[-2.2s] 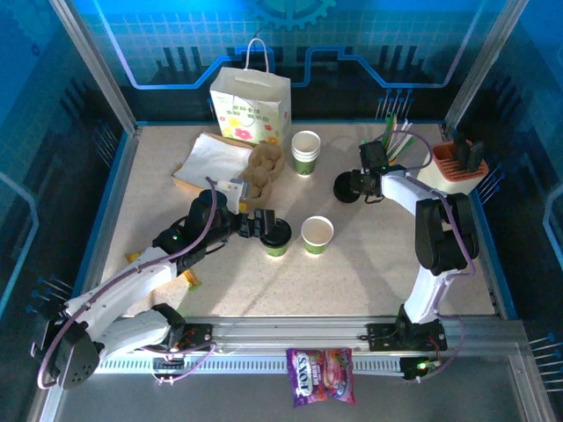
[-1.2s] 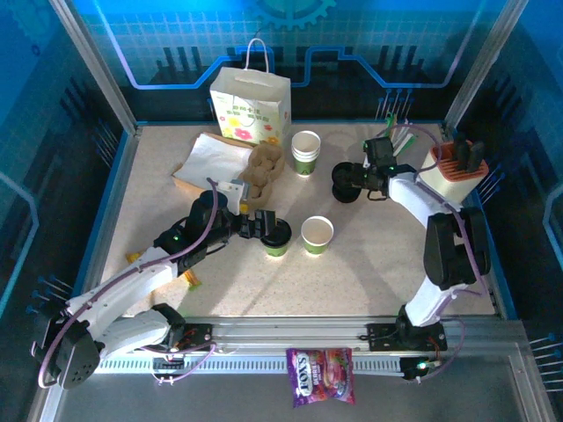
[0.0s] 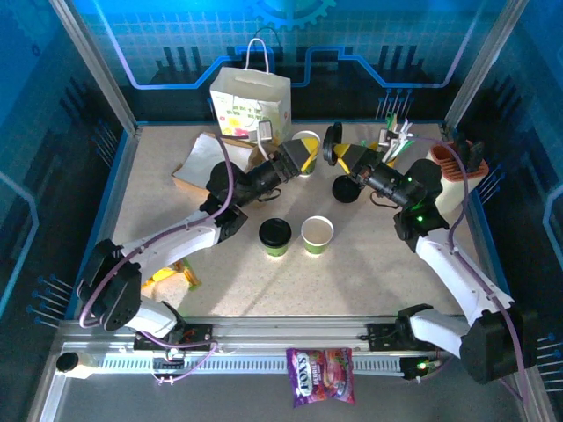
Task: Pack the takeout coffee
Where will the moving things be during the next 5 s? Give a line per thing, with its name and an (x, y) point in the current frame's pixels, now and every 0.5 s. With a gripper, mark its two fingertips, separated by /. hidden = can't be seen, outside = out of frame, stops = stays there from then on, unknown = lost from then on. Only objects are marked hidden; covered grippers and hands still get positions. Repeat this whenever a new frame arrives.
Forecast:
black cup lid: (333, 143) (328, 143) (326, 143) (324, 143) (323, 142) (319, 142) (316, 142) (316, 142) (315, 152) (316, 177) (317, 201)
robot's left gripper: (316, 147)/(317, 141) (323, 145)/(323, 137) (323, 143)/(322, 136) (324, 141)/(324, 133) (322, 138)/(322, 130) (313, 138)/(314, 129) (313, 137)/(313, 130) (313, 139)/(314, 131) (311, 137)/(312, 130) (298, 147)/(301, 139) (303, 192)/(320, 196)
robot's right gripper: (336, 148)/(336, 149) (328, 147)/(328, 148) (326, 145)/(325, 146) (324, 145)/(324, 145) (320, 146)/(319, 147) (318, 147)/(318, 148) (317, 147)/(317, 148) (315, 147)/(315, 149) (314, 145)/(314, 148) (334, 141)/(333, 148) (374, 155)/(389, 160)

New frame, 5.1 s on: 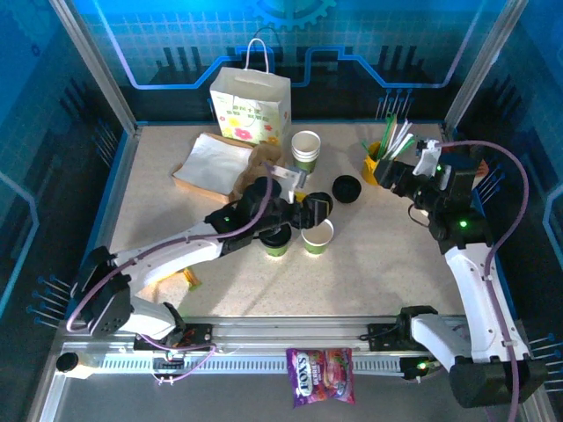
black cup lid: (318, 206) (319, 220) (320, 234) (322, 235) (322, 235) (323, 234) (323, 234) (321, 231) (318, 228) stops
robot's left gripper: (307, 197)/(327, 205) (315, 215)/(335, 230) (311, 215)/(331, 233) (308, 212)/(329, 229) (300, 209)/(323, 224) (296, 209)/(319, 222) (296, 209)/(318, 223) (295, 207)/(317, 220) (294, 204)/(316, 216) (294, 202)/(317, 214) (300, 206)/(320, 217)
robot's right gripper: (378, 163)/(394, 167) (381, 169)/(399, 173) (379, 176)/(397, 179) (377, 179)/(395, 183) (373, 184)/(390, 187) (354, 214)/(370, 217) (334, 233)/(347, 238) (331, 231)/(337, 234) (327, 229)/(333, 232) stops

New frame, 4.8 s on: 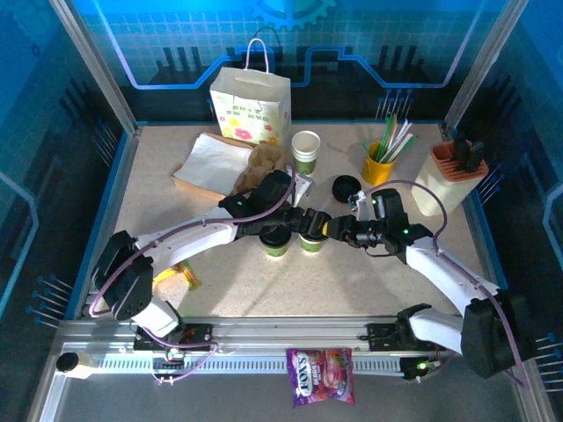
robot's left gripper: (297, 206)/(318, 218) (304, 206)/(321, 215) (303, 206)/(320, 215) (303, 206)/(320, 215) (302, 205)/(320, 215) (289, 201)/(309, 210) (277, 199)/(298, 208) (277, 199)/(298, 207) (276, 200)/(298, 209) stops
robot's right gripper: (324, 230)/(331, 234) (324, 230)/(332, 233) (324, 231)/(334, 234) (324, 231)/(335, 235) (324, 229)/(338, 233) (325, 218)/(342, 222) (320, 217)/(336, 220) (318, 217)/(333, 220) (314, 219)/(328, 221) (311, 219)/(325, 221) (315, 214)/(332, 214)

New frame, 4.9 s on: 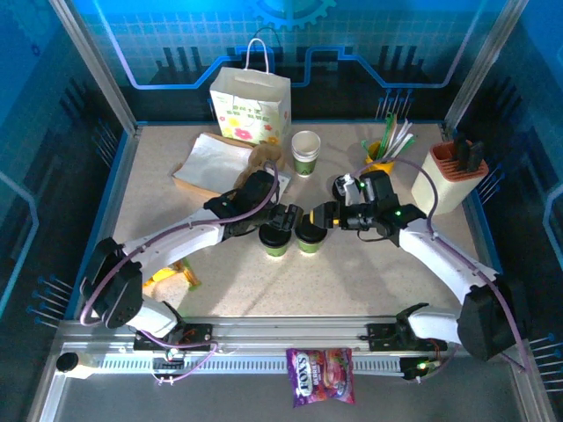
black cup lid: (311, 229) (310, 229) (310, 229) (310, 228) (311, 228) (311, 228) (311, 227) (314, 226) (325, 223) (335, 221) (344, 220)
green paper cup: (311, 235) (310, 235) (310, 235) (310, 234) (311, 233) (311, 233) (311, 233) (314, 231) (325, 229) (335, 227) (343, 226)
robot's left gripper: (273, 203)/(297, 212) (278, 203)/(302, 219) (280, 206)/(301, 225) (283, 205)/(302, 224) (276, 192)/(300, 207) (249, 194)/(276, 203) (247, 195)/(274, 204) (246, 197)/(273, 205) (257, 212)/(283, 224) (257, 219)/(282, 232) (262, 219)/(286, 234)
robot's right gripper: (312, 217)/(328, 218) (317, 222)/(335, 223) (317, 228)/(334, 227) (316, 227)/(330, 228) (323, 218)/(344, 216) (298, 230)/(325, 215) (302, 231)/(324, 218) (309, 229)/(329, 218) (337, 221)/(359, 214) (336, 221)/(359, 215) (332, 222)/(360, 215)

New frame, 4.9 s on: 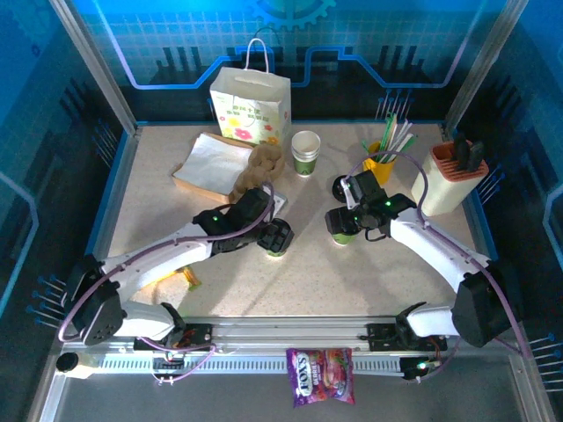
green paper cup with black lid: (275, 237) (274, 237) (274, 236) (255, 226) (240, 219) stops
robot's left gripper: (262, 220)/(286, 235) (265, 220)/(287, 236) (263, 222)/(284, 236) (247, 215)/(268, 226) (226, 207)/(250, 214) (224, 211)/(248, 218) (223, 212)/(251, 220) (223, 211)/(253, 219) (224, 207)/(255, 215) (209, 176)/(241, 176) (214, 122)/(235, 115)
robot's right gripper: (333, 222)/(360, 215) (332, 222)/(359, 215) (331, 222)/(359, 215) (329, 219)/(357, 212) (327, 214)/(356, 207) (327, 212)/(356, 205) (328, 211)/(357, 204) (327, 210)/(357, 203) (327, 210)/(356, 203) (320, 193)/(349, 184) (317, 194)/(346, 184)

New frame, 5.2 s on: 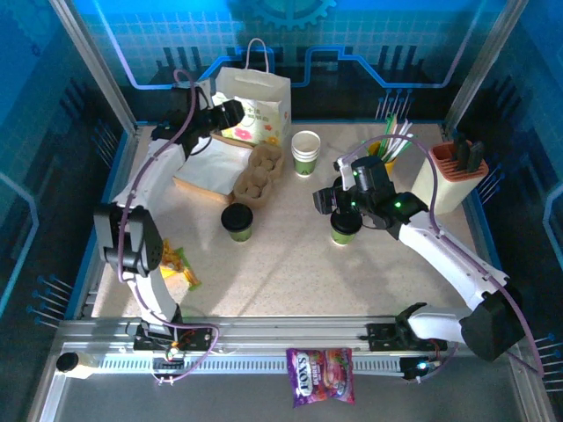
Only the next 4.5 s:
floral paper bag: (252, 106) (253, 106) (253, 106) (253, 103) (253, 100) (246, 98) (242, 103) (272, 136) (297, 170) (313, 176)
robot's left gripper: (221, 115)/(239, 109) (234, 106)/(242, 104) (239, 106)/(243, 105) (239, 99)/(244, 99) (241, 91)/(242, 91) (234, 44)/(235, 44) (239, 63)/(239, 63) (258, 97)/(259, 97) (292, 138)/(293, 138) (296, 152)/(297, 153)
robot's right gripper: (319, 195)/(348, 185) (316, 200)/(345, 190) (317, 201)/(348, 191) (315, 204)/(345, 193) (315, 204)/(345, 193) (321, 202)/(353, 191) (329, 198)/(362, 186) (330, 197)/(363, 184) (369, 183)/(406, 178) (365, 191)/(400, 187)

